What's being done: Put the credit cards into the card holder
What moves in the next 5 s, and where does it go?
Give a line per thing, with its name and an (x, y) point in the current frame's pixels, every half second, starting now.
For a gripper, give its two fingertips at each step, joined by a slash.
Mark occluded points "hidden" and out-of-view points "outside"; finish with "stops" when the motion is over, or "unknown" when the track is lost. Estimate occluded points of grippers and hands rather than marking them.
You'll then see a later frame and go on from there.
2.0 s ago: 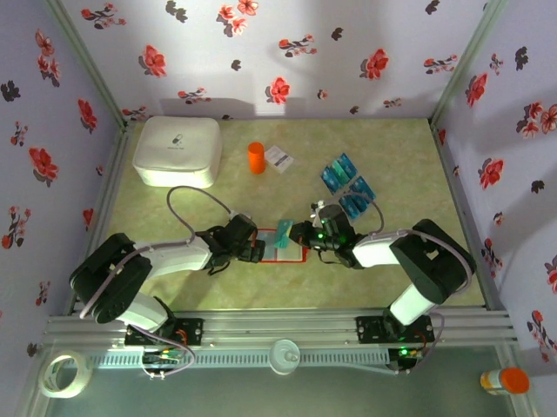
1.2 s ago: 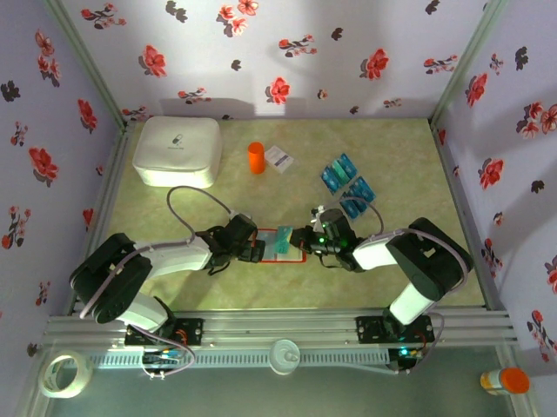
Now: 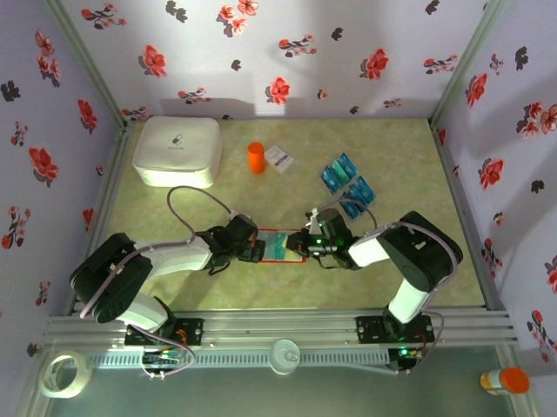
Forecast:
teal credit card: (280, 247) (276, 246) (275, 245) (273, 245) (269, 245) stops
robot's left gripper: (229, 242)/(258, 247) (229, 241)/(258, 247) (229, 241)/(258, 247) (229, 241)/(258, 246) (229, 241)/(258, 246) (229, 241)/(258, 247) (229, 241)/(257, 246) (222, 240)/(251, 244) (221, 235)/(251, 237) (224, 232)/(253, 234) (238, 225)/(268, 229)
robot's right gripper: (285, 245)/(285, 245) (280, 242)/(288, 245) (286, 240)/(286, 240) (279, 243)/(279, 243) (275, 243)/(275, 243) (279, 241)/(279, 241) (279, 247)/(279, 247) (275, 246)/(275, 246) (274, 246)/(275, 246) (278, 235)/(281, 235) (297, 225)/(300, 225)

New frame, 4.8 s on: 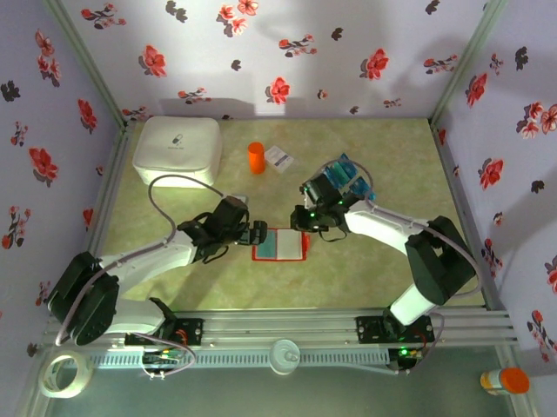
robot's left gripper: (231, 225)/(261, 228) (245, 229)/(274, 234) (249, 233)/(278, 237) (249, 236)/(279, 239) (250, 237)/(279, 240) (252, 239)/(281, 243) (253, 242)/(278, 245) (253, 242)/(277, 245) (253, 242)/(277, 245) (249, 237)/(278, 240) (223, 228)/(253, 226)
robot's right gripper: (293, 225)/(296, 225) (296, 226)/(300, 226) (293, 231)/(296, 231) (294, 233)/(296, 233) (289, 234)/(290, 234) (286, 234)/(287, 234) (282, 231)/(291, 232) (283, 229)/(294, 231) (280, 231)/(290, 233) (276, 229)/(286, 232) (259, 227)/(270, 230)

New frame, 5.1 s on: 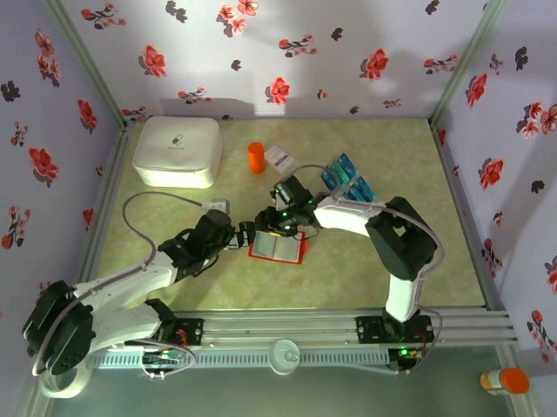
robot's left gripper: (220, 227)/(249, 226) (217, 231)/(247, 230) (223, 234)/(252, 235) (228, 228)/(257, 229) (226, 230)/(254, 230) (227, 232)/(255, 233) (227, 235)/(255, 236) (224, 240)/(253, 242) (230, 239)/(258, 244) stops
robot's right gripper: (257, 229)/(269, 232) (254, 230)/(266, 233) (263, 216)/(274, 219) (267, 230)/(278, 234) (257, 227)/(268, 232) (257, 227)/(268, 232) (259, 226)/(269, 231) (258, 226)/(269, 231) (258, 226)/(269, 231) (259, 226)/(269, 231) (289, 228)/(302, 230)

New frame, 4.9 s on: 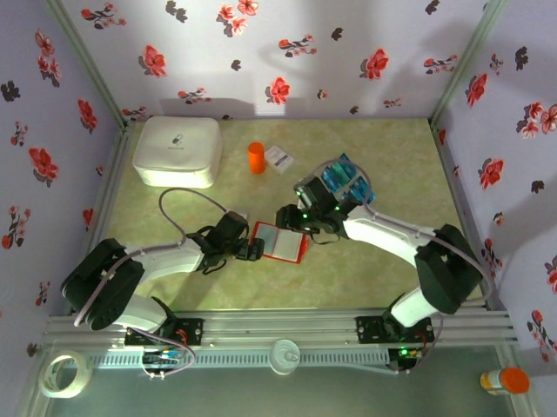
robot's right gripper: (279, 221)/(292, 224) (303, 245)/(314, 246) (307, 234)/(312, 235) (304, 227)/(309, 227) (278, 233)/(278, 233) (272, 237)/(273, 237) (271, 236)/(271, 236) (269, 236)/(270, 236) (260, 223)/(265, 225) (293, 198)/(303, 200) (332, 199)/(344, 200)

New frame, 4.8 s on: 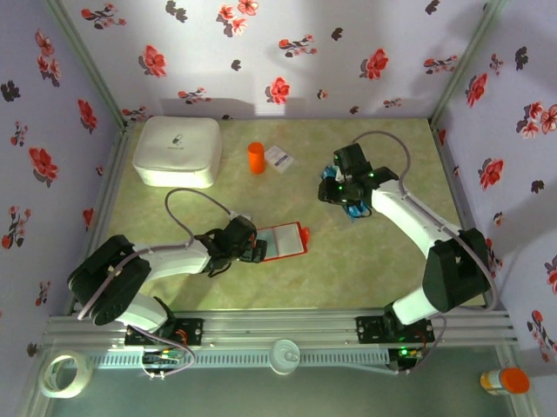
blue credit card: (349, 207) (349, 207) (348, 206) (340, 204) (325, 202) (310, 200) (299, 210) (293, 219) (286, 228) (284, 230) (282, 235)
robot's right gripper: (323, 194)/(334, 196) (341, 199)/(352, 199) (346, 201)/(352, 200) (346, 200)/(347, 200) (339, 189)/(339, 189) (315, 193)/(315, 193) (293, 212)/(294, 212) (289, 220)/(289, 220) (290, 225)/(291, 225) (289, 227)/(290, 227) (287, 231)/(288, 231)

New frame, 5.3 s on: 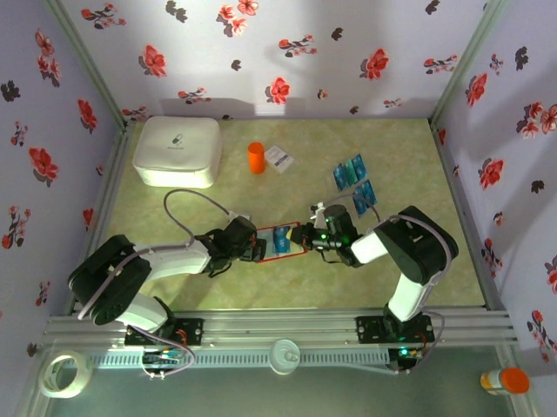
blue credit card: (282, 240) (281, 242) (281, 242) (279, 242) (275, 243) (275, 243) (275, 243) (268, 245) (267, 245) (267, 245) (263, 247)
robot's right gripper: (288, 236)/(289, 236) (288, 237)/(289, 237) (288, 237)/(288, 237) (285, 237)/(286, 237) (278, 239)/(281, 240) (284, 238)/(286, 238) (282, 241)/(282, 241) (275, 245)/(275, 245) (275, 243)/(276, 243) (277, 238)/(278, 238) (269, 244)/(270, 244)

